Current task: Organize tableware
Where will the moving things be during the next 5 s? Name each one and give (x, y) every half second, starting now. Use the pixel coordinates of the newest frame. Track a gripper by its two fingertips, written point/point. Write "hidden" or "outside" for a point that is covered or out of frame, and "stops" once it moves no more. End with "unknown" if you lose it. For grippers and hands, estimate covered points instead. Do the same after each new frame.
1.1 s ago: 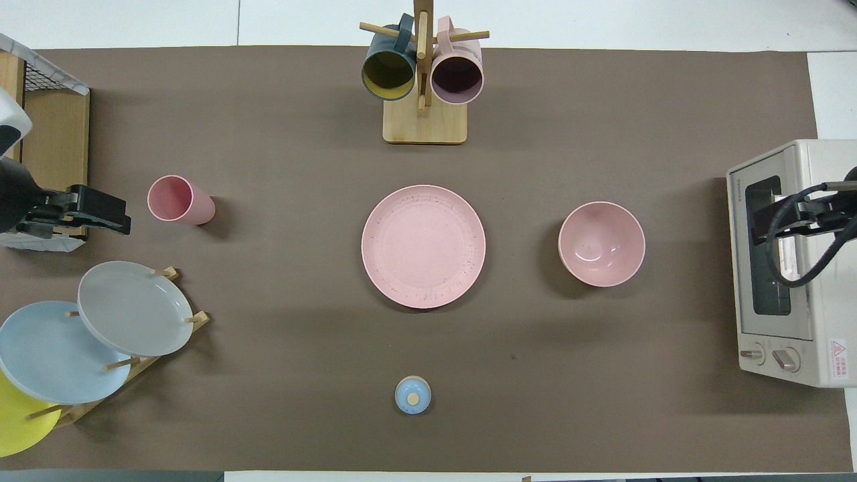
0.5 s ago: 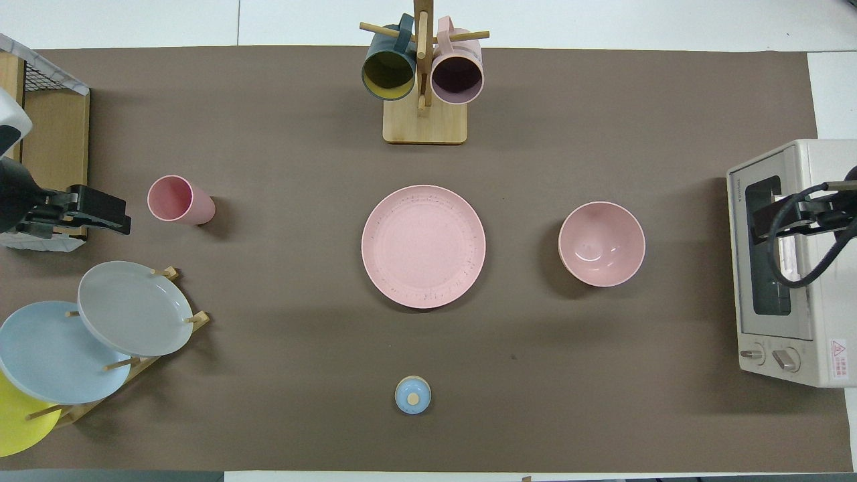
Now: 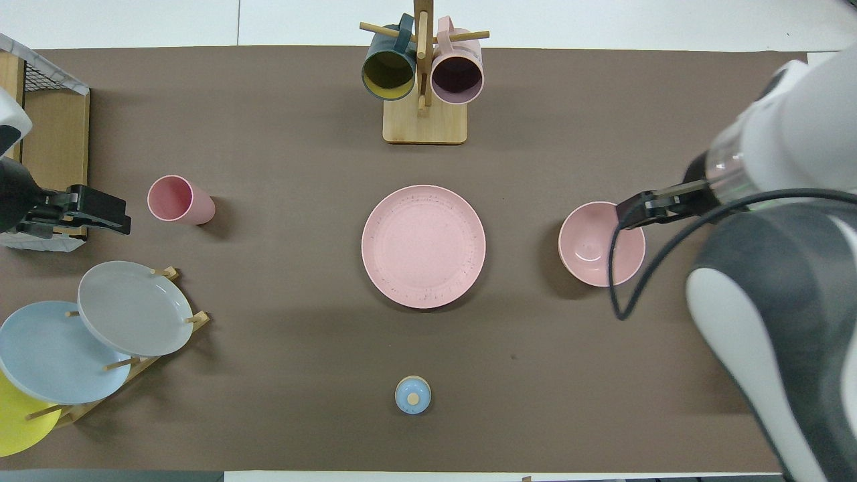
pink bowl: (601, 244) (601, 244) (601, 244) (600, 240) hidden (424, 243) (420, 247) stops
pink cup: (181, 199) (181, 199) (181, 199) (181, 199) (181, 199) (181, 199) (181, 199) (181, 199) (181, 201) (172, 197) (280, 208)
robot's left gripper: (122, 224)/(48, 229) (122, 224)/(48, 229) (126, 225)/(52, 229) (126, 225)/(53, 229) (139, 207)/(70, 212) (199, 181)/(145, 185) (210, 194)/(158, 198) (218, 205)/(171, 207) (204, 210)/(196, 209) (180, 189)/(176, 189) (312, 191)/(308, 193)
robot's right gripper: (663, 202)/(596, 216) (599, 229)/(550, 239) (574, 255)/(545, 261) (545, 243)/(544, 244) (416, 253)/(414, 253) (378, 248)/(377, 248) (376, 255)/(375, 255) (382, 256)/(379, 257) (408, 236)/(364, 240) (509, 187)/(441, 189) (690, 182)/(616, 189)

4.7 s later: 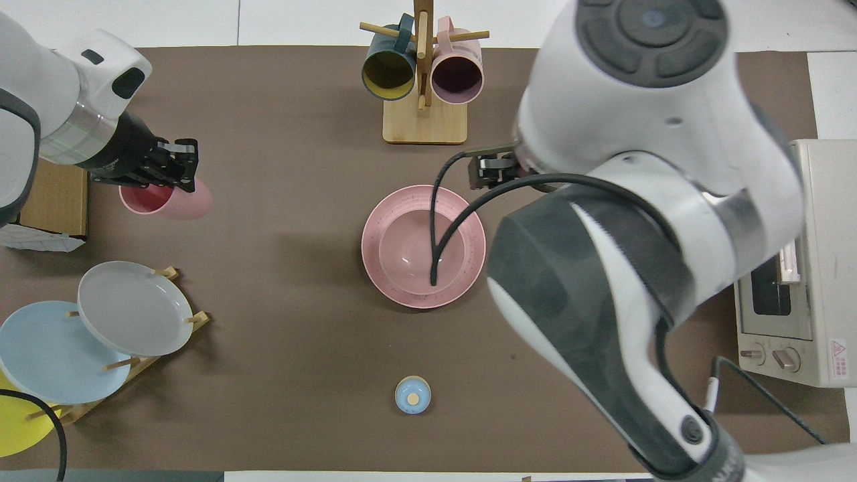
pink cup: (165, 191) (379, 222) hidden hidden hidden hidden hidden (420, 252) stops
robot's left gripper: (209, 182)/(205, 183) (400, 211)/(397, 212) (429, 243)/(426, 244) (435, 247)/(432, 248) (440, 249)/(437, 250) (453, 241)/(416, 252) (364, 203)/(302, 223) (134, 200)/(61, 213) (138, 203)/(70, 212) (108, 236)/(33, 246) (110, 246)/(35, 256)
robot's right gripper: (606, 176)/(532, 184) (737, 195)/(664, 201) (783, 205)/(709, 210) (789, 224)/(716, 227) (803, 222)/(730, 223) (801, 226)/(728, 228) (809, 230)/(736, 233) (834, 230)/(760, 229) stops

